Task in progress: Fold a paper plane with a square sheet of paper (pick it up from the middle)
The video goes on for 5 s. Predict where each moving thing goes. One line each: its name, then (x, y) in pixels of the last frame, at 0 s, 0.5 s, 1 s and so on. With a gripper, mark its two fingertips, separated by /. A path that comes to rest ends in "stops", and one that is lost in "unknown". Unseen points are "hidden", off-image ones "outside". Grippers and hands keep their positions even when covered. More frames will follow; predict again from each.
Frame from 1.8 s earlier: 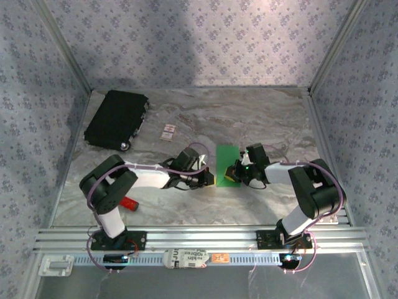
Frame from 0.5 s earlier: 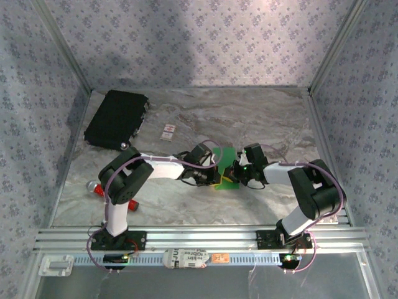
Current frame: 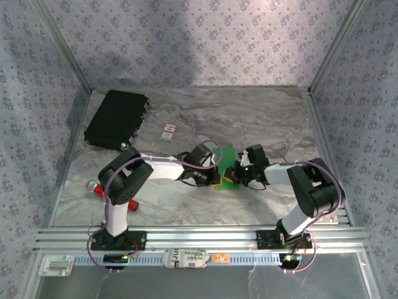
robot's left gripper: (220, 184)/(220, 184) (219, 184)/(219, 184) (219, 184)/(219, 184) (219, 184)/(219, 184) (223, 178)/(223, 178) (223, 182)/(223, 182) (222, 182)/(222, 182) (218, 185)/(218, 185) (215, 188)/(215, 188) (211, 192)/(211, 192) (219, 183)/(219, 183)
robot's right gripper: (223, 176)/(224, 176) (234, 169)/(234, 169) (232, 165)/(232, 165) (228, 171)/(228, 171) stops

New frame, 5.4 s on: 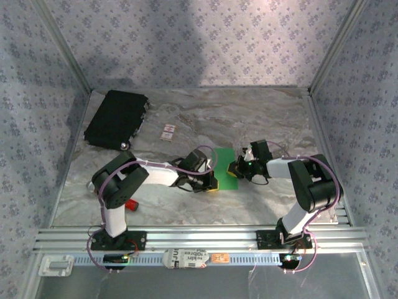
robot's left gripper: (218, 188)/(218, 188) (212, 193)/(212, 193) (219, 171)/(219, 171) (218, 174)/(218, 174) (218, 175)/(218, 175) (218, 175)/(218, 175) (218, 175)/(218, 175) (218, 175)/(218, 175) (218, 175)/(218, 175) (218, 175)/(218, 175) (213, 169)/(218, 167)
robot's right gripper: (228, 171)/(228, 171) (228, 171)/(228, 171) (230, 162)/(232, 164) (235, 173)/(240, 177) (229, 180)/(236, 185) (229, 180)/(236, 185) (225, 171)/(232, 177) (228, 166)/(233, 172) (230, 165)/(234, 169) (232, 168)/(233, 169) (234, 164)/(234, 164)

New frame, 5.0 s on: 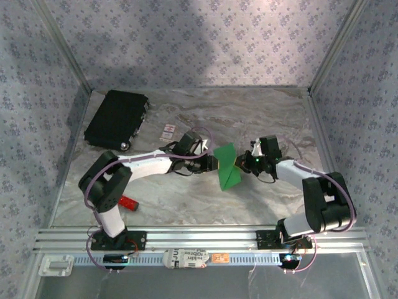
green paper sheet: (228, 166) (233, 161) (236, 156) (231, 155) (213, 163) (207, 164) stops
robot's left gripper: (213, 169)/(218, 168) (201, 170)/(206, 168) (187, 162)/(198, 160) (161, 163)/(180, 156) (146, 167)/(164, 159) (159, 169)/(174, 161) (181, 172)/(192, 166) (186, 171)/(195, 165) (192, 172)/(200, 167) (195, 171)/(201, 167) (198, 170)/(202, 167)
robot's right gripper: (234, 164)/(234, 164) (236, 158)/(236, 158) (238, 155)/(238, 155) (238, 149)/(238, 149) (210, 161)/(211, 160) (208, 158)/(214, 158) (217, 163)/(219, 164) (215, 169)/(216, 169) stops

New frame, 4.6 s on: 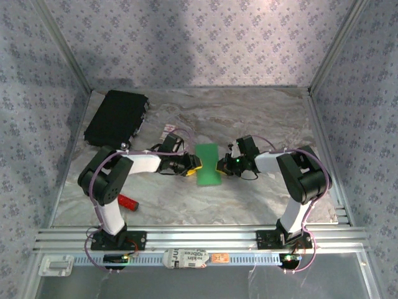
robot's left gripper: (196, 171)/(201, 167) (198, 170)/(202, 167) (198, 169)/(201, 167) (198, 170)/(199, 169) (199, 169)/(199, 169) (196, 172)/(196, 172) (196, 171)/(196, 171) (196, 171)/(196, 171) (196, 171)/(196, 171) (196, 171)/(196, 171) (186, 171)/(193, 165)
robot's right gripper: (216, 169)/(217, 170) (216, 169)/(217, 170) (216, 169)/(217, 170) (216, 169)/(217, 170) (216, 168)/(219, 170) (209, 169)/(217, 167) (199, 191)/(205, 181) (196, 189)/(201, 179) (198, 186)/(200, 181) stops

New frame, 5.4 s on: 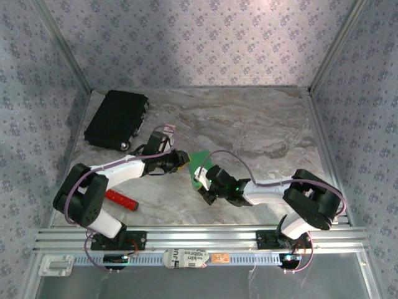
robot's left gripper: (186, 164)/(189, 161) (197, 155)/(198, 154) (203, 165)/(204, 164) stops
robot's right gripper: (200, 189)/(200, 189) (199, 185)/(199, 185) (199, 185)/(199, 185) (204, 181)/(205, 181) (207, 179)/(207, 179) stops

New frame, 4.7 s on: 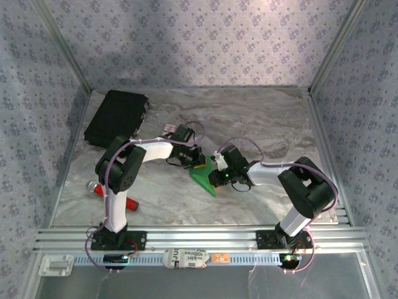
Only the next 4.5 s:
robot's left gripper: (204, 165)/(205, 165) (205, 163)/(206, 163) (201, 156)/(203, 156) (203, 175)/(203, 175) (203, 176)/(203, 176) (202, 179)/(202, 179) stops
robot's right gripper: (209, 180)/(209, 180) (209, 180)/(209, 180) (209, 179)/(209, 179) (209, 178)/(209, 178) (209, 178)/(209, 178) (209, 178)/(209, 178) (209, 177)/(213, 177) (205, 180)/(206, 180) (201, 188)/(201, 188) (204, 190)/(204, 190)

